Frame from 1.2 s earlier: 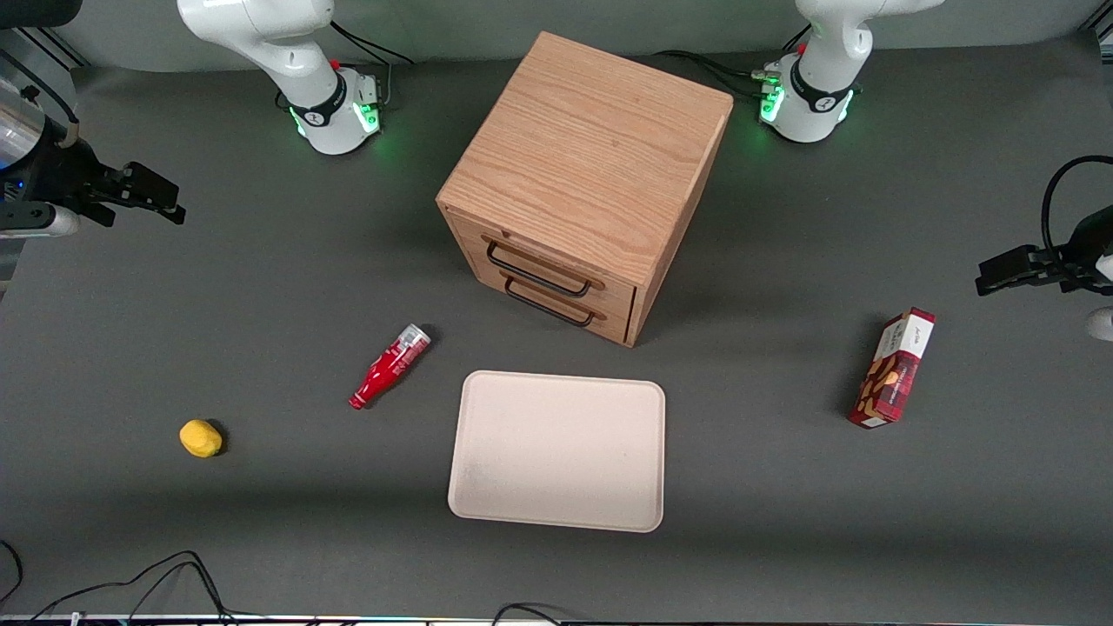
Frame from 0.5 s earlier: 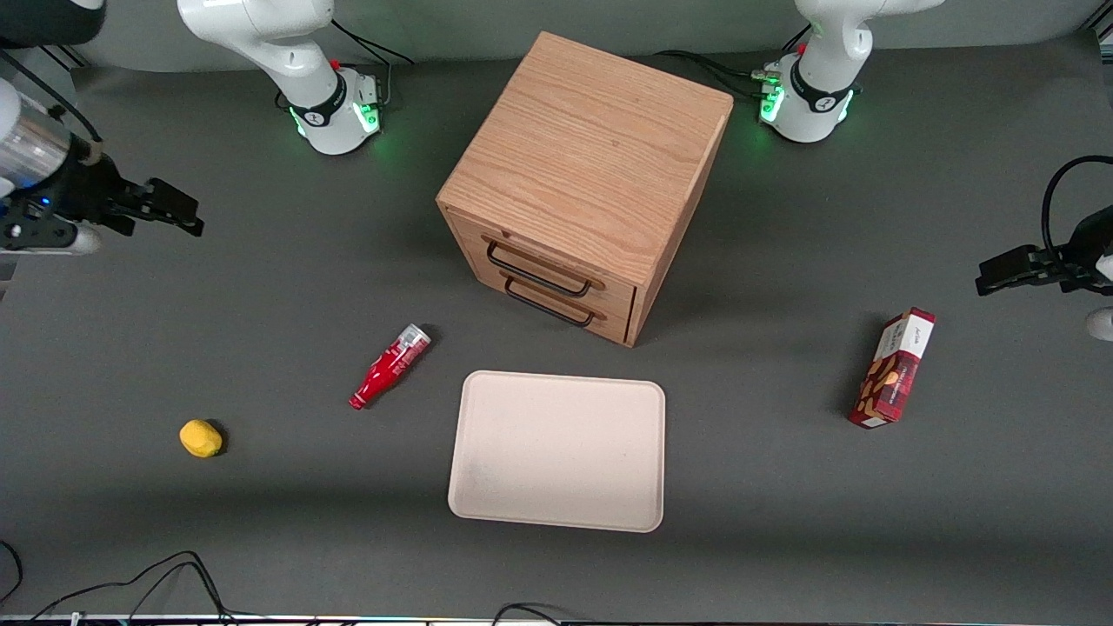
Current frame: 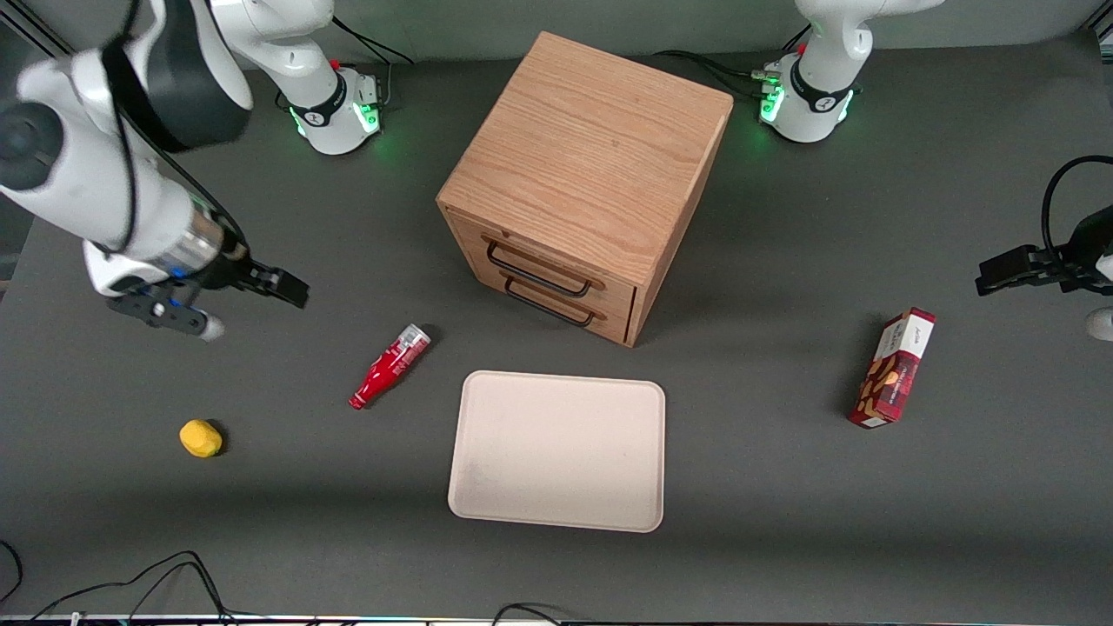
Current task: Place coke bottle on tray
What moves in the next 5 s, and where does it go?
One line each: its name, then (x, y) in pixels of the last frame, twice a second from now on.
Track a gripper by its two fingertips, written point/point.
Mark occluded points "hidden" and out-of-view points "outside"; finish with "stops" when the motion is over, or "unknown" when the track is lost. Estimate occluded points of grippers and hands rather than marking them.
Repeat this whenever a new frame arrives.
red coke bottle: (391, 365) (391, 365) (391, 365) (391, 365) (391, 365) (385, 371) (363, 386) (362, 410) (427, 442) (469, 458) (481, 458)
gripper: (250, 286)/(304, 302) (333, 324)/(374, 349) (371, 340)/(404, 368) (382, 343)/(413, 370) (384, 346)/(412, 371) (390, 354)/(407, 370) (359, 371)/(381, 386) (344, 389)/(373, 400) (422, 435)/(451, 438) (465, 445)/(491, 446) (469, 449)/(498, 451)

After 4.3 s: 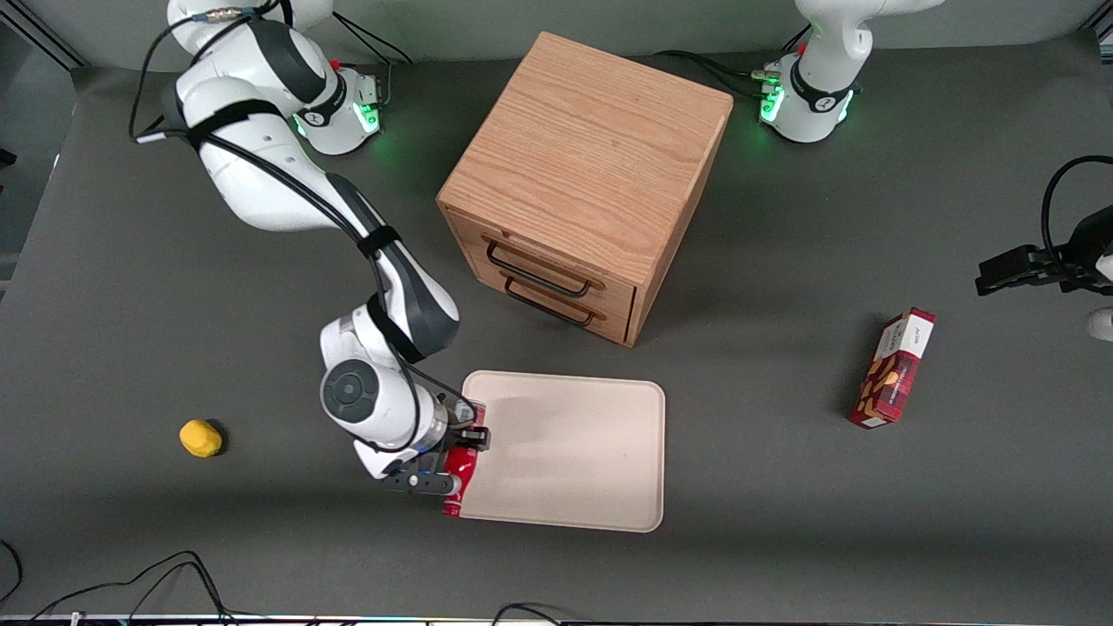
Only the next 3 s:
red coke bottle: (464, 457) (477, 458) (489, 459) stops
gripper: (455, 444)/(482, 446) (469, 448)/(495, 450) (460, 452)/(505, 455) (437, 457)/(485, 460) (298, 422)/(356, 429) (213, 325)/(273, 332) (156, 255)/(218, 257)

